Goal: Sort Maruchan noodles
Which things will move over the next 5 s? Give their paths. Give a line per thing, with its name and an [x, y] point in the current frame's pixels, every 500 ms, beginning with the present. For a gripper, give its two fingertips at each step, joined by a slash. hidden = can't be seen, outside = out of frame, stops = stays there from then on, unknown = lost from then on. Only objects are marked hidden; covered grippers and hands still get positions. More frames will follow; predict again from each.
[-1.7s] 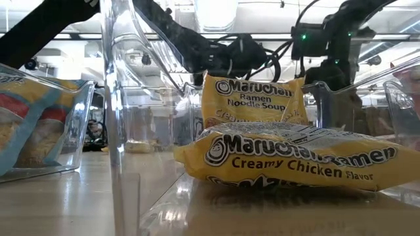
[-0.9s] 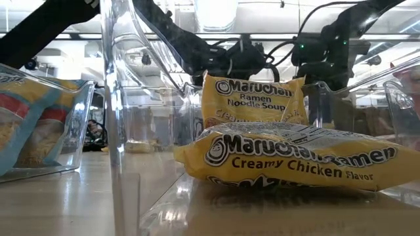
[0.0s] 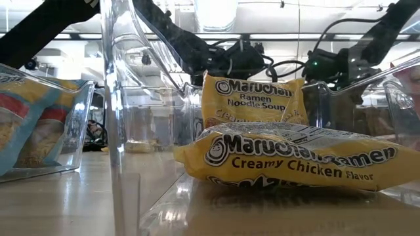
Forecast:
yellow Maruchan ramen packet: hidden hidden hidden hidden hidden hidden [305, 131] [305, 130] [304, 127] [293, 105] [274, 51]
left gripper: [226, 138]/[249, 138] [229, 134]/[252, 134] [237, 129]/[260, 127] [243, 127]/[265, 124] [233, 134]/[253, 132] [233, 134]/[253, 132] [233, 135]/[253, 133] [233, 137]/[253, 135] [232, 130]/[254, 127] [210, 118]/[236, 113] [177, 116]/[203, 110]
right gripper: [302, 141]/[328, 143] [302, 141]/[328, 143] [302, 141]/[328, 143] [303, 140]/[329, 142] [307, 138]/[333, 140] [315, 134]/[334, 137] [313, 131]/[325, 134] [312, 129]/[321, 132] [310, 124]/[319, 128] [296, 96]/[305, 102] [273, 37]/[287, 46]

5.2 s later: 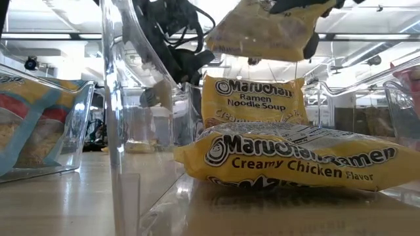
yellow Maruchan ramen packet: [268, 25] [270, 57] [277, 83] [273, 97] stops
yellow Maruchan ramen packet: [135, 147] [135, 147] [135, 147] [135, 147] [135, 147] [135, 147] [135, 147] [135, 147] [137, 147] [143, 147] [151, 148]
yellow Maruchan ramen packet: [255, 118] [255, 118] hidden [279, 141] stops
left gripper: [174, 115]/[200, 108] [169, 116]/[198, 112] [163, 107]/[189, 100] [155, 104]/[180, 98] [144, 114]/[160, 112] [135, 126]/[150, 126] [130, 138]/[144, 137] [130, 142]/[141, 142] [130, 143]/[141, 143] [138, 143]/[150, 143] [149, 143]/[160, 143]
right gripper: [269, 12]/[285, 20] [282, 36]/[294, 35] [287, 62]/[291, 52] [262, 59]/[253, 36] [232, 71]/[243, 67] [223, 79]/[243, 82] [226, 84]/[246, 87] [226, 86]/[246, 89] [228, 90]/[248, 93] [230, 92]/[250, 96] [232, 94]/[251, 97]

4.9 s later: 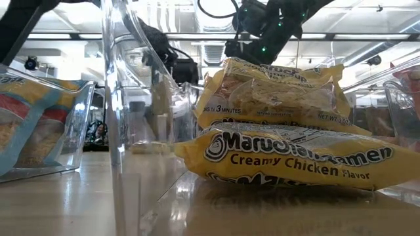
yellow Maruchan ramen packet: [151, 148] [154, 148] [165, 149] [188, 148] hidden hidden hidden hidden hidden hidden hidden
left gripper: [150, 143]/[161, 143] [144, 142]/[156, 142] [156, 143]/[168, 143] [180, 141]/[193, 141] [183, 142]/[197, 142] [181, 143]/[194, 143] [182, 143]/[196, 143] [188, 141]/[203, 141] [192, 137]/[209, 137] [193, 133]/[212, 132] [194, 131]/[213, 130]
right gripper: [231, 93]/[251, 96] [235, 97]/[255, 100] [241, 108]/[261, 111] [242, 110]/[261, 113] [241, 120]/[260, 123] [240, 133]/[260, 136] [240, 138]/[259, 141] [240, 136]/[259, 139] [241, 128]/[261, 132] [242, 119]/[264, 122] [248, 116]/[271, 120]

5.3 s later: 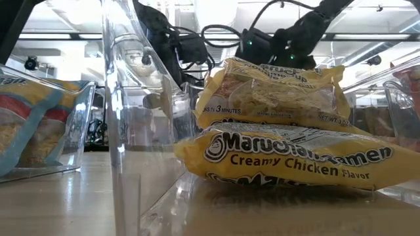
left gripper: [194, 131]/[213, 130] [196, 131]/[216, 129] [201, 132]/[221, 128] [203, 131]/[224, 126] [200, 130]/[221, 123] [188, 135]/[208, 126] [180, 139]/[200, 128] stops
right gripper: [253, 118]/[276, 121] [255, 119]/[278, 122] [256, 123]/[279, 126] [261, 129]/[284, 132] [268, 131]/[291, 134] [276, 131]/[299, 134] [273, 131]/[296, 134] [273, 126]/[296, 130] [282, 115]/[305, 118] [262, 134]/[285, 138] [262, 134]/[285, 138]

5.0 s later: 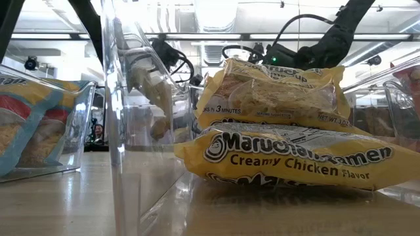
yellow Maruchan ramen packet: [205, 139] [205, 139] [205, 139] [207, 138] [209, 138] [217, 122] [230, 95] [239, 52] [243, 7] hidden [315, 23]
left gripper: [182, 140]/[199, 130] [183, 139]/[195, 131] [184, 138]/[190, 132] [185, 137]/[192, 132] [186, 137]/[193, 131] [194, 121]/[201, 115] [207, 95]/[213, 88] [220, 47]/[226, 41] [213, 10]/[220, 1] outside outside
right gripper: [262, 134]/[285, 138] [262, 134]/[285, 138] [262, 134]/[285, 138] [265, 117]/[288, 123] [268, 99]/[291, 108] [262, 81]/[282, 92] [249, 64]/[266, 75] [243, 16]/[243, 33] [259, 16]/[247, 41] [261, 26]/[260, 45] [281, 35]/[282, 57]

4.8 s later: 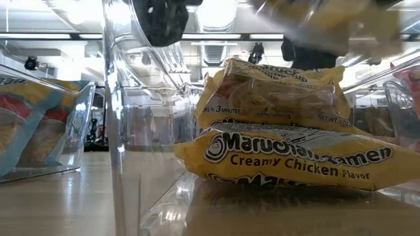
yellow Maruchan ramen packet: [328, 16] [295, 33] [289, 72] [294, 125] [294, 130] stops
left gripper: outside [240, 28]/[256, 3] [226, 46]/[259, 13] [226, 49]/[261, 31] [233, 50]/[255, 41] [219, 61]/[244, 54] [205, 79]/[234, 73] [199, 95]/[228, 90] [197, 104]/[226, 101] [197, 109]/[226, 106] [197, 112]/[226, 108]
right gripper: [276, 29]/[276, 51] [289, 43]/[292, 66] [289, 75]/[308, 85] [282, 85]/[305, 92] [295, 102]/[318, 108] [298, 116]/[321, 120] [295, 125]/[318, 128] [290, 128]/[313, 131] [286, 128]/[309, 131] [282, 127]/[305, 131] [282, 126]/[305, 129]

